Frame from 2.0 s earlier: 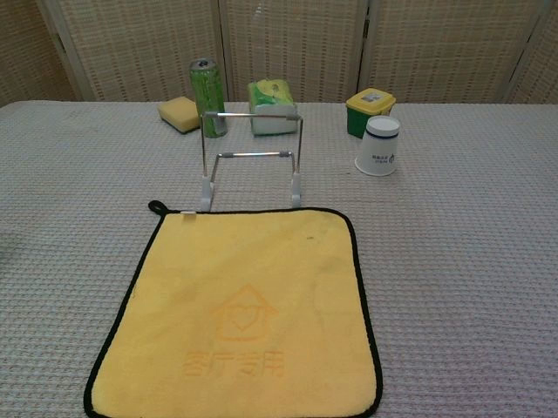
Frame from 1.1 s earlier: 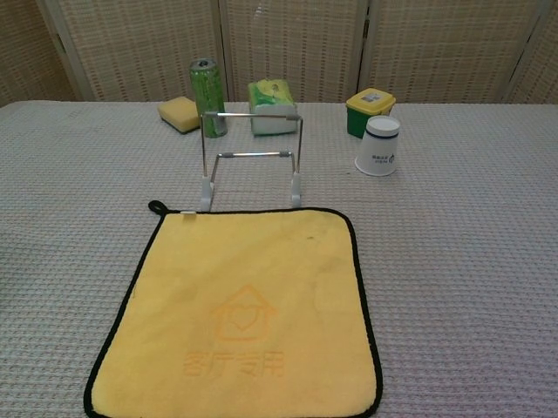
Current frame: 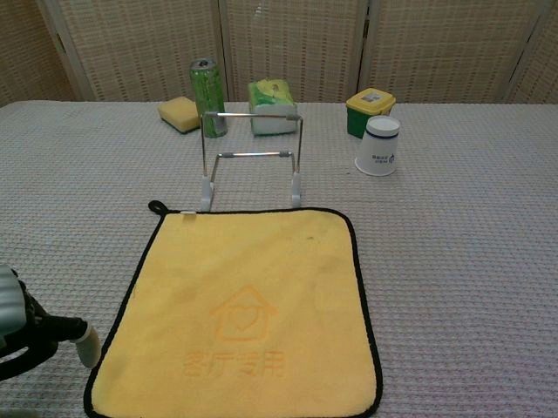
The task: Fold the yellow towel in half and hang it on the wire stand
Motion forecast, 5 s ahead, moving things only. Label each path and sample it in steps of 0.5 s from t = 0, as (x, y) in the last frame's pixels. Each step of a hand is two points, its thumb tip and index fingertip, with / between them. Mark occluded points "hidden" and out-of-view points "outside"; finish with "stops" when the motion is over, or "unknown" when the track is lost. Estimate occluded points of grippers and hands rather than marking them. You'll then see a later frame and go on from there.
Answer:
left hand: (37, 415)/(92, 367) (63, 416)/(114, 382) (84, 416)/(127, 385) (101, 413)/(132, 383) (115, 399)/(130, 382) (118, 391)/(126, 380) (118, 392)/(124, 381) (119, 395)/(123, 384) (118, 396)/(122, 385) (116, 397)/(121, 386) (114, 389)/(119, 376)
right hand: outside outside outside outside outside (536, 243)/(479, 176) (436, 343)/(389, 293) (385, 413)/(339, 371) (374, 416)/(337, 383) (360, 413)/(334, 388) (344, 389)/(334, 376)

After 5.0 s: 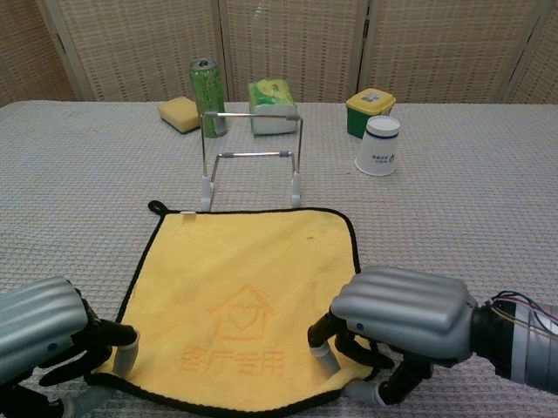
yellow towel with dark backing: (243, 310) (237, 283) (232, 270) (232, 262) (235, 256) (239, 251) (241, 249) stops
left hand: (114, 389)/(119, 376) (121, 320)/(125, 304) (128, 275)/(130, 259) (138, 250)/(140, 235) (148, 234)/(150, 221) (161, 224)/(163, 212) (161, 222)/(165, 212) (155, 223)/(176, 190) (147, 224)/(172, 162) (147, 222)/(173, 148) (145, 213)/(166, 135)
right hand: (344, 389)/(334, 376) (329, 323)/(322, 309) (314, 275)/(309, 260) (307, 245)/(302, 232) (302, 226)/(298, 214) (304, 220)/(301, 209) (307, 218)/(302, 208) (307, 213)/(302, 204) (312, 212)/(297, 195) (326, 216)/(306, 196) (344, 225)/(323, 204)

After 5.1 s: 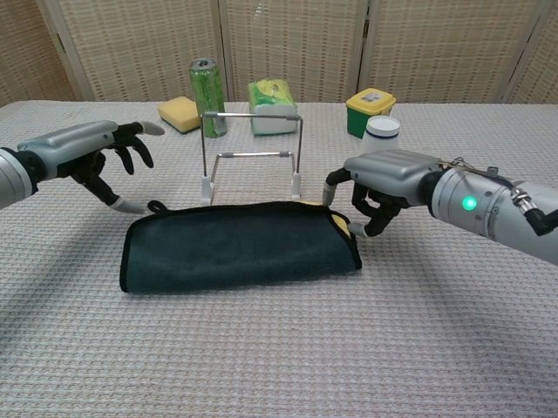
yellow towel with dark backing: (240, 246) (240, 244) (240, 244) (237, 243) (230, 241) (241, 172) (255, 109) (247, 99) (235, 112) (235, 115) (235, 123)
left hand: (144, 211)/(164, 132) (128, 207)/(147, 125) (113, 207)/(131, 123) (102, 207)/(119, 123) (94, 204)/(109, 120) (80, 202)/(94, 115) (68, 204)/(81, 117) (56, 206)/(72, 118) (47, 205)/(62, 116) (39, 208)/(53, 118) (35, 211)/(50, 123)
right hand: (348, 226)/(326, 206) (364, 222)/(337, 196) (370, 238)/(335, 207) (353, 238)/(320, 212) (336, 216)/(313, 198) (311, 95)/(291, 68) outside outside (242, 34)/(220, 9) (248, 40)/(229, 13) (249, 54)/(229, 29)

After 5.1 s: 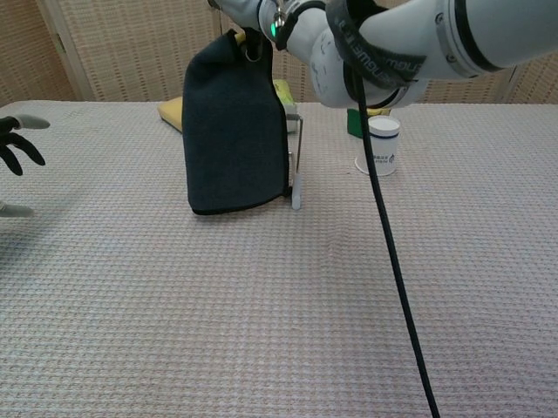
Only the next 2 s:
yellow towel with dark backing: (235, 125) (235, 150) stops
left hand: (34, 212)/(50, 125) (41, 206)/(57, 118) (31, 197)/(44, 106) outside outside
right hand: (249, 57)/(228, 32) (268, 55)/(240, 4) (325, 48)/(303, 0) (526, 69)/(527, 0) outside

